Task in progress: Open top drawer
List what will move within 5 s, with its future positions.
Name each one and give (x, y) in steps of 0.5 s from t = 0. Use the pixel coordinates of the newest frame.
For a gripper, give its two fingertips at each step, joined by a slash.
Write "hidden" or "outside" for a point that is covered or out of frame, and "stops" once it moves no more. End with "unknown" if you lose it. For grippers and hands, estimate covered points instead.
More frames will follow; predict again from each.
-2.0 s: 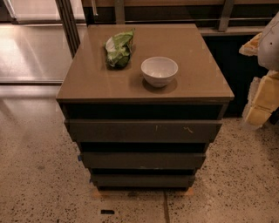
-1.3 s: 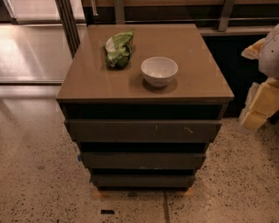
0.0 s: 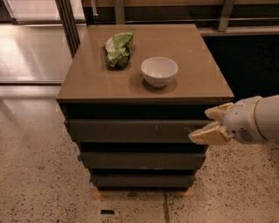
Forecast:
robot gripper: (190, 136)/(205, 112) (195, 128)/(200, 119) (195, 126)/(196, 123) (191, 129)/(193, 126) (187, 132)/(189, 128) (186, 128)/(189, 125) (185, 127)/(188, 124) (185, 128)/(188, 125) (185, 129)/(188, 126) (185, 126)/(187, 123) (183, 117)/(185, 114)

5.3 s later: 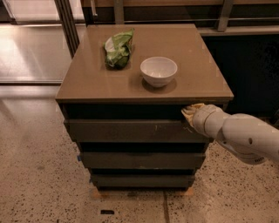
grey top drawer: (143, 128) (143, 128) (143, 128) (143, 128) (143, 128) (143, 128) (143, 129) (143, 131) (143, 132) (143, 133) (143, 135)
robot gripper: (181, 111)/(184, 108) (181, 114)/(184, 111) (183, 118)/(185, 116) (182, 115)/(185, 113) (183, 112)/(186, 110) (181, 115)/(183, 112) (180, 116)/(183, 113) (180, 116)/(183, 114) (181, 117)/(183, 115) (182, 119)/(184, 116) (183, 121)/(185, 118)

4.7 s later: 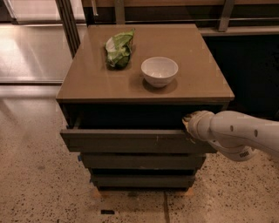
grey top drawer: (143, 134) (143, 136) (143, 138) (143, 140) (143, 143) stops
robot gripper: (182, 119)/(184, 117) (183, 122)/(185, 119) (184, 125)/(186, 122) (185, 129)/(187, 126) (195, 135)/(197, 132) (201, 134)/(203, 132) (200, 139)/(202, 137) (196, 135)/(197, 132) (191, 131)/(193, 128) stops

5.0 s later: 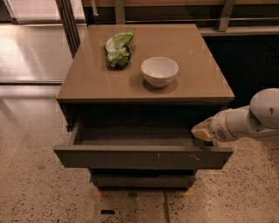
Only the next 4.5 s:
grey top drawer: (143, 143) (143, 144) (143, 145) (143, 147) (143, 149) (142, 151) (142, 155) stops
robot gripper: (191, 131)/(193, 128) (188, 138)/(189, 135) (187, 142)/(189, 139) (190, 145)/(192, 143) (193, 149)/(194, 147) (196, 154)/(197, 151) (199, 160)/(201, 157) (205, 154)/(207, 151) (205, 152)/(208, 148) (201, 157)/(212, 144)

